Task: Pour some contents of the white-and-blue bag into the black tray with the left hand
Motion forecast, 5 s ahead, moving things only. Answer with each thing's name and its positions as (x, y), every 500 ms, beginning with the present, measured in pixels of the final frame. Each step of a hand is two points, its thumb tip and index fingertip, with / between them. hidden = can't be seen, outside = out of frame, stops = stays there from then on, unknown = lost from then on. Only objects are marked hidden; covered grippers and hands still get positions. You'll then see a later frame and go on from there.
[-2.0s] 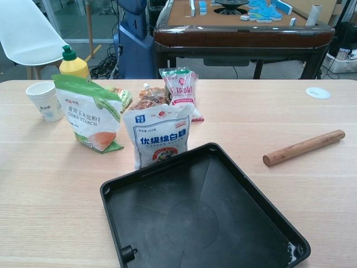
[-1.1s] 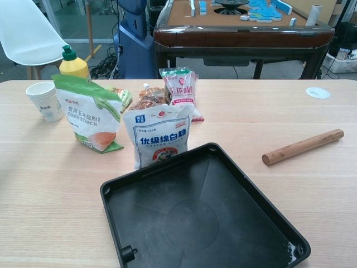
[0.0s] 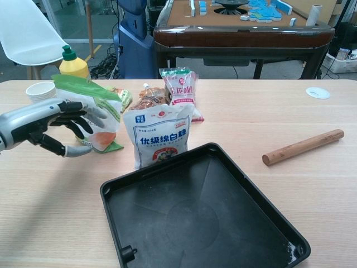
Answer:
white-and-blue sugar bag: (160, 136) (160, 136) (160, 136) (160, 137) (160, 137) (160, 136) (158, 132) (151, 121) (139, 130) (122, 142) (124, 155)
left robot hand: (91, 149)/(104, 126) (115, 148)/(126, 128) (136, 152)/(144, 127) (149, 152)/(156, 127) (156, 151)/(161, 127) (160, 152)/(161, 132) (161, 150)/(158, 134) (148, 139)/(148, 118) (130, 143)/(139, 117) (109, 149)/(128, 122) (113, 145)/(132, 127)

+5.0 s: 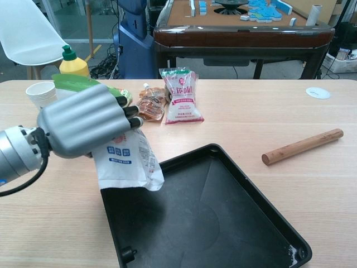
white-and-blue sugar bag: (124, 155) (122, 159) (115, 160) (121, 150) (124, 140) (118, 130) (118, 127) (126, 130) (132, 137) (135, 143) (136, 146)
left robot hand: (113, 145)/(132, 127) (114, 147)/(131, 132) (107, 148)/(125, 133) (112, 143)/(129, 125) (115, 149)/(129, 124) (115, 147)/(122, 124) (118, 146)/(121, 126) (126, 147)/(128, 128) (132, 151)/(133, 132) (133, 155)/(138, 130) (129, 155)/(140, 119)

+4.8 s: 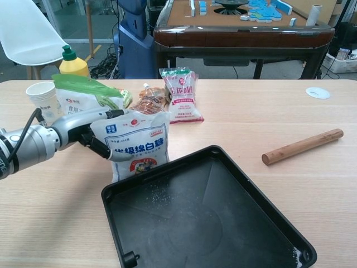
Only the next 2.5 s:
left robot hand: (132, 156)/(142, 124) (125, 153)/(138, 111) (105, 132)/(124, 95) (60, 109)/(81, 70) (11, 93)/(28, 47) outside

